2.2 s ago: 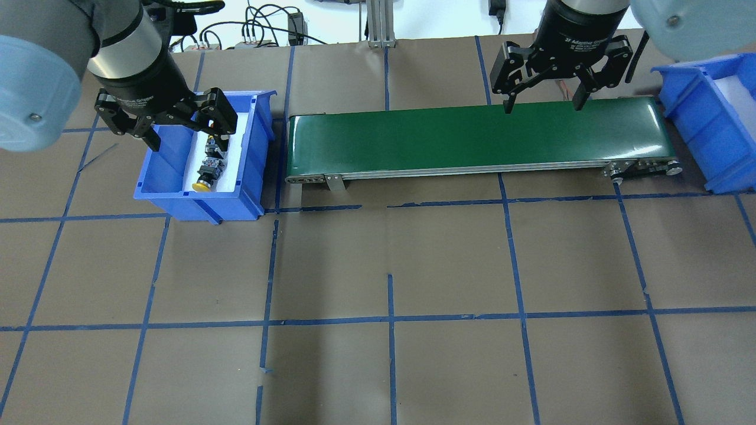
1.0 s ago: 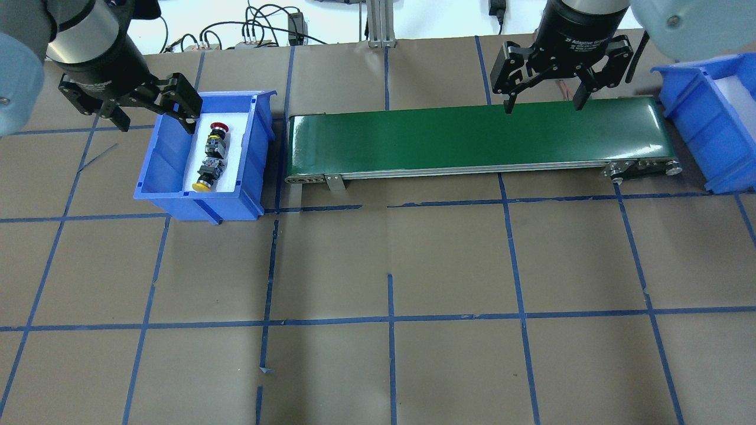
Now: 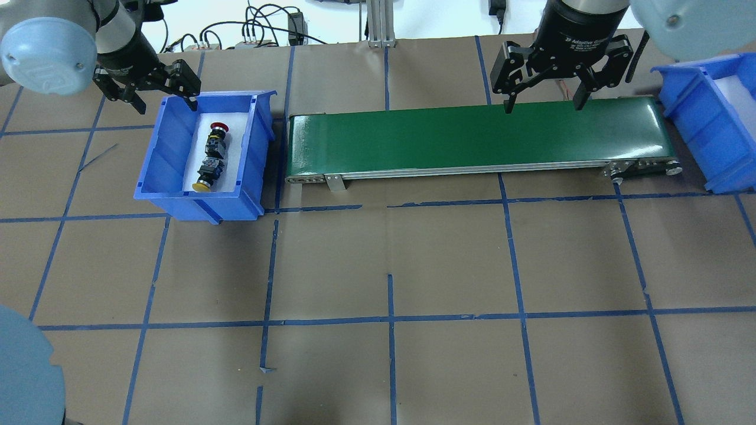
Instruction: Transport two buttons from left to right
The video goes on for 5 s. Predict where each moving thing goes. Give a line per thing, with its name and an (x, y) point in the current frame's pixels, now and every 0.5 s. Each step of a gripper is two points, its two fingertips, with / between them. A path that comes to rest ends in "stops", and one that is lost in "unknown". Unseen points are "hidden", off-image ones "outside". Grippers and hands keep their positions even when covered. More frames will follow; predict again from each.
red-capped push button: (216, 139) (216, 139) (216, 139) (216, 139) (216, 139) (216, 139) (198, 127) (176, 113) (216, 112) (259, 111) (296, 112)
robot's left gripper: (144, 109)/(192, 106) (163, 112)/(205, 110) (179, 122)/(219, 121) (193, 132)/(229, 130) (198, 142)/(231, 140) (203, 149)/(231, 146) (195, 140)/(210, 139) (162, 119)/(179, 117) (187, 109)/(204, 105) (248, 114)/(264, 109) (295, 122)/(310, 118)

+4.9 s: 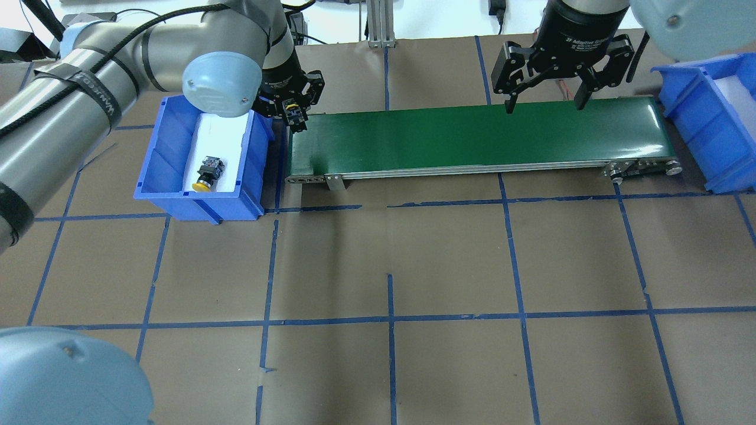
red-capped push button: (293, 111) (308, 117) (323, 123) (338, 129) (344, 128) (350, 128) (355, 127) (362, 127) (368, 127) (376, 126) (381, 126)
robot's left gripper: (285, 120)/(301, 116) (316, 129)/(332, 124) (303, 125)/(338, 114) (237, 105)/(282, 99) (180, 111)/(226, 112) (168, 133)/(211, 136) (174, 150)/(216, 153) (181, 163)/(221, 165) (177, 165)/(216, 169) (183, 165)/(221, 168) (190, 165)/(225, 169)

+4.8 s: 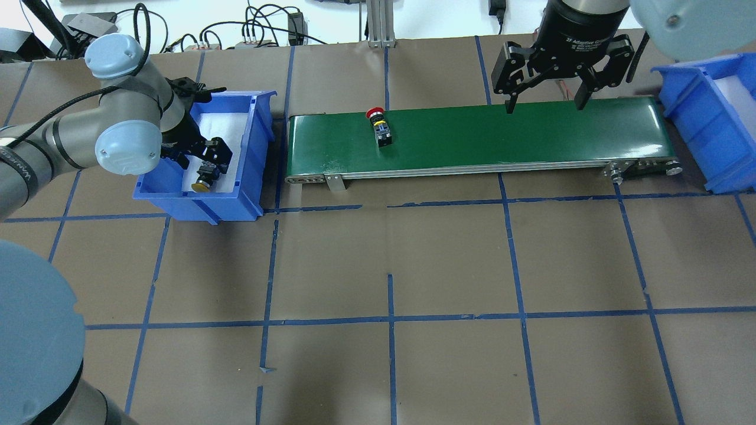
red-capped push button: (379, 126) (384, 126) (391, 126) (398, 125) (404, 125) (410, 125) (417, 125) (423, 124) (428, 124) (435, 124) (442, 123)
yellow-capped push button: (207, 175) (207, 175) (193, 154) (178, 132) (176, 108) (236, 102) (282, 108) (297, 116) (312, 124) (320, 132) (330, 132)
robot's left gripper: (187, 164)/(224, 168) (194, 166)/(226, 169) (203, 161)/(219, 162) (178, 132)/(197, 133) (171, 92)/(193, 89) (241, 93)/(261, 89) (288, 105)/(307, 101) (300, 119)/(318, 114) (295, 114)/(320, 108) (266, 103)/(309, 93) (209, 99)/(259, 100)
robot's right gripper: (511, 109)/(576, 105) (511, 109)/(576, 105) (512, 108)/(576, 105) (512, 107)/(577, 104) (512, 108)/(577, 104) (512, 108)/(577, 104) (512, 108)/(577, 104) (512, 108)/(577, 104) (512, 108)/(576, 105) (509, 107)/(573, 104) (498, 105)/(556, 102)

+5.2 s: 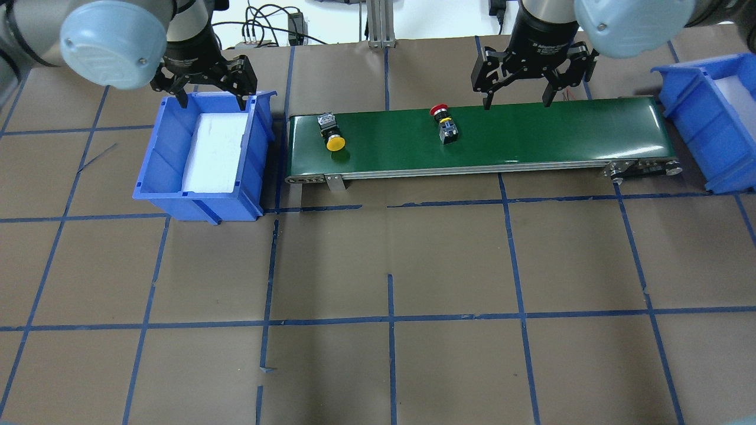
red-capped push button: (444, 123) (452, 123) (458, 123) (464, 123) (470, 123) (489, 108) (571, 97) (668, 102) (748, 96) hidden hidden
yellow-capped push button: (332, 132) (337, 131) (343, 131) (349, 131) (355, 131) (363, 130) (368, 130) (374, 130) (381, 130) (386, 129) (394, 129)
robot's left gripper: (189, 103)/(242, 105) (138, 121)/(194, 126) (129, 123)/(185, 129) (130, 115)/(186, 122) (148, 82)/(203, 88) (143, 98)/(200, 103) (135, 115)/(194, 119) (126, 126)/(187, 131) stops
robot's right gripper: (490, 106)/(545, 103) (471, 112)/(520, 109) (458, 122)/(502, 119) (453, 128)/(495, 125) (455, 126)/(486, 123) (479, 111)/(494, 109) (565, 93)/(581, 91) (670, 101)/(686, 97) outside outside outside

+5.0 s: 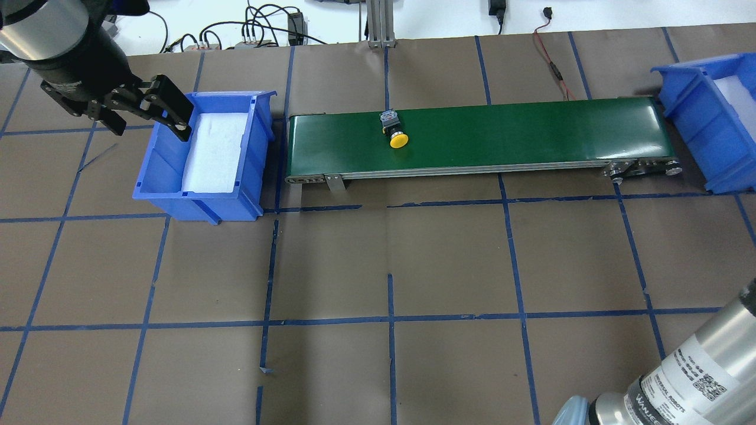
yellow-capped push button: (395, 129) (400, 129) (406, 128) (413, 128) (419, 127) (426, 127) (433, 127) (440, 126) (446, 126) (452, 126) (459, 126)
robot's left gripper: (125, 130)/(186, 135) (131, 142)/(190, 147) (134, 148)/(193, 153) (136, 149)/(194, 154) (131, 150)/(190, 156) (131, 151)/(190, 157) (135, 151)/(194, 156) (137, 152)/(195, 157) (141, 156)/(199, 161) stops
robot's right gripper: outside outside outside outside (755, 141)/outside outside (744, 71)/outside (668, 52)/(693, 42) (552, 73)/(579, 65) (480, 94)/(508, 90) (458, 105)/(488, 101)

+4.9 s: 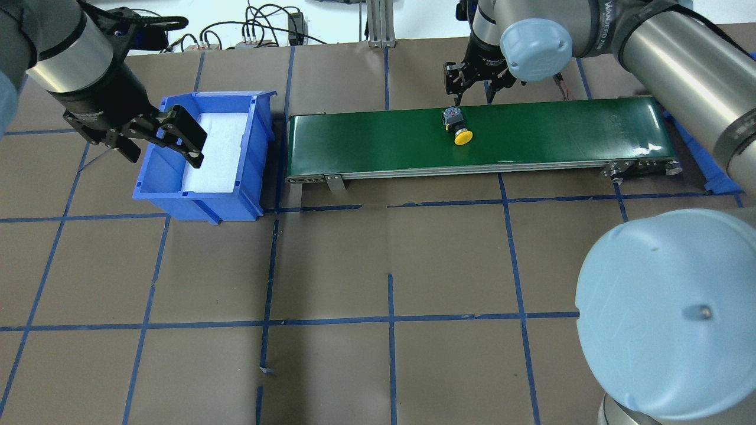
yellow-capped push button: (457, 126) (465, 125) (471, 124) (485, 115) (569, 92) (665, 90) hidden hidden (751, 103) stops
robot's right gripper: (461, 103)/(490, 99) (452, 113)/(480, 109) (455, 118)/(481, 114) (472, 108)/(489, 105) (550, 81)/(569, 79) (664, 77)/(685, 75) outside outside (750, 80)/outside (733, 94)/(750, 92) (731, 94)/(748, 92)

